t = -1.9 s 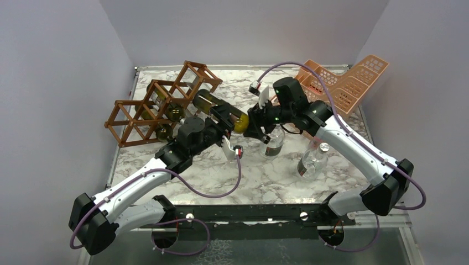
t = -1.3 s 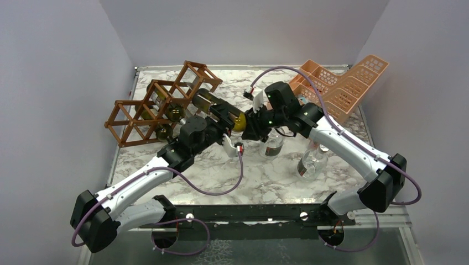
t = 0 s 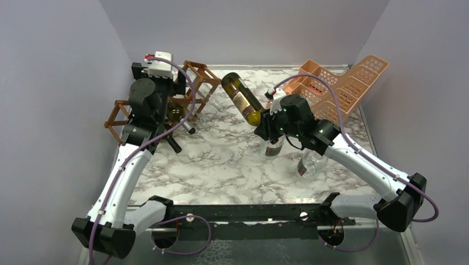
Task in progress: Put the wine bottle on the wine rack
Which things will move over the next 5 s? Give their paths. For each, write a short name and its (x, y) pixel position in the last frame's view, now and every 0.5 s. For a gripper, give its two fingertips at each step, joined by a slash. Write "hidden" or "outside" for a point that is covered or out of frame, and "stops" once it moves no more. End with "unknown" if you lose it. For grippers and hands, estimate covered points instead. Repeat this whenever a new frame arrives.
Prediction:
green wine bottle with label: (245, 102) (239, 114) (224, 123) (215, 129) (196, 139) (181, 142) (175, 137) (167, 133) (161, 130) stops
wooden wine rack: (163, 103) (163, 103) (163, 103) (172, 101) (181, 98) stops
dark bottle with silver neck: (172, 110) (172, 110) (172, 110) (177, 106) (185, 101) stops
dark bottle with black neck: (160, 129) (160, 129) (160, 129) (167, 126) (177, 122) stops
robot's left gripper: (151, 68)/(179, 72) (114, 106)/(135, 92) (127, 118)/(135, 111) (138, 114)/(143, 110) (148, 115)/(158, 105) (133, 110)/(148, 99) (131, 99)/(149, 88) (136, 92)/(155, 83) (139, 93)/(158, 84) stops
robot's right gripper: (256, 130)/(261, 128) (253, 140)/(257, 137) (243, 149)/(246, 144) (235, 154)/(238, 150) (217, 161)/(220, 157) (201, 164)/(205, 160) (193, 158)/(197, 155) (179, 152)/(184, 149) (172, 148)/(176, 146) (165, 141)/(172, 139) (163, 140)/(174, 136)

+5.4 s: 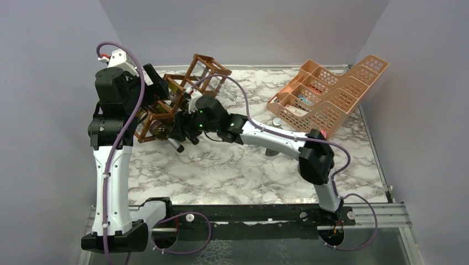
round clear glass bottle: (274, 141) (274, 141) (274, 141) (274, 141) (274, 141) (274, 141) (274, 141) (270, 138) (262, 131) (253, 124) (251, 131)
robot's left gripper: (145, 89)/(167, 83) (161, 90)/(185, 92) (172, 105)/(196, 114) (178, 98)/(201, 108) (180, 93)/(203, 103) (181, 94)/(204, 104) (181, 94)/(204, 104) (182, 94)/(204, 104) (182, 96)/(205, 106) stops
robot's right gripper: (170, 136)/(182, 130) (214, 122)/(230, 115) (270, 128)/(290, 124) (283, 122)/(306, 120) (272, 120)/(288, 118) (270, 122)/(279, 121) (271, 126)/(278, 124) (259, 117)/(266, 114) (244, 105)/(251, 102) (256, 121)/(263, 119) (263, 150)/(270, 148)

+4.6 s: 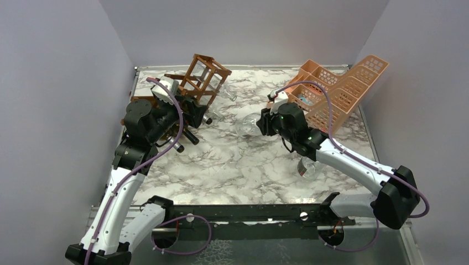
round clear glass bottle: (253, 124) (251, 132) (248, 134) (246, 134) (244, 134) (246, 134) (248, 134) (252, 135) (257, 135) (253, 120) (229, 86)
robot's left gripper: (185, 97)/(206, 105) (185, 97)/(207, 105) (184, 99)/(206, 107) (184, 100)/(206, 108) (183, 100)/(205, 108) (183, 100)/(205, 108) (182, 100)/(205, 108) (182, 100)/(204, 108) (180, 99)/(203, 107) (170, 93)/(195, 100) (154, 92)/(181, 95)
robot's right gripper: (257, 123)/(264, 121) (264, 154)/(271, 151) (262, 164)/(268, 161) (258, 162)/(266, 158) (253, 158)/(262, 154) (251, 157)/(261, 153) (253, 155)/(259, 153) (260, 158)/(265, 155) (264, 159)/(270, 156) (261, 144)/(267, 142) (234, 112)/(239, 109)

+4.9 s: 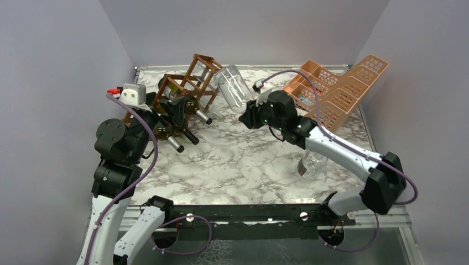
round clear glass bottle: (234, 91) (203, 68) (196, 71) (192, 72) stops
robot's left gripper: (156, 92)/(184, 96) (153, 91)/(181, 94) (154, 91)/(182, 94) (155, 92)/(182, 95) (155, 92)/(183, 96) (155, 93)/(183, 96) (155, 93)/(182, 96) (160, 95)/(186, 100) (166, 95)/(191, 101) stops
robot's right gripper: (240, 117)/(245, 114) (210, 93)/(215, 90) (205, 95)/(210, 92) (204, 95)/(209, 92) (202, 91)/(210, 85) (199, 89)/(211, 80) (205, 81)/(220, 72) (261, 102)/(281, 97) (308, 117)/(330, 122) (317, 136)/(335, 144) (319, 140)/(327, 143)

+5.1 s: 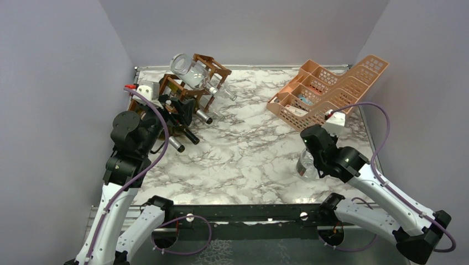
clear bottle with dark label: (310, 161) (279, 147) (265, 141) (266, 141) (264, 140) (254, 136) (244, 132) (244, 135) (246, 140) stops
robot's right gripper: (314, 139)/(322, 141) (272, 125)/(279, 124) (256, 123)/(266, 119) (261, 129)/(271, 123) (260, 127)/(266, 123) (240, 115)/(246, 112) (243, 120)/(249, 117) (256, 137)/(262, 134) (261, 159)/(267, 156) (263, 167)/(269, 164) (263, 167)/(270, 164)

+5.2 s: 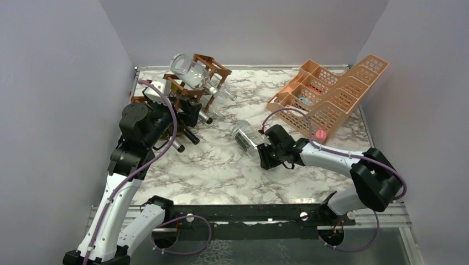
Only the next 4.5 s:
clear bottle with dark label: (248, 140) (248, 139) (248, 136) (249, 137) (255, 141) (255, 134) (238, 114) (198, 100) (173, 94) (165, 95)
robot's left gripper: (177, 97)/(200, 104) (176, 96)/(200, 103) (176, 96)/(200, 103) (176, 96)/(200, 103) (176, 96)/(200, 103) (173, 94)/(198, 101) (159, 91)/(186, 96) (142, 93)/(172, 95) (136, 94)/(166, 96) (136, 94)/(166, 96)
robot's right gripper: (262, 165)/(270, 161) (259, 162)/(268, 158) (257, 159)/(263, 157) (258, 159)/(263, 156) (262, 163)/(267, 160) (261, 157)/(267, 154) (245, 138)/(250, 135) (205, 125)/(210, 121) (181, 118)/(186, 114) (176, 120)/(182, 116)

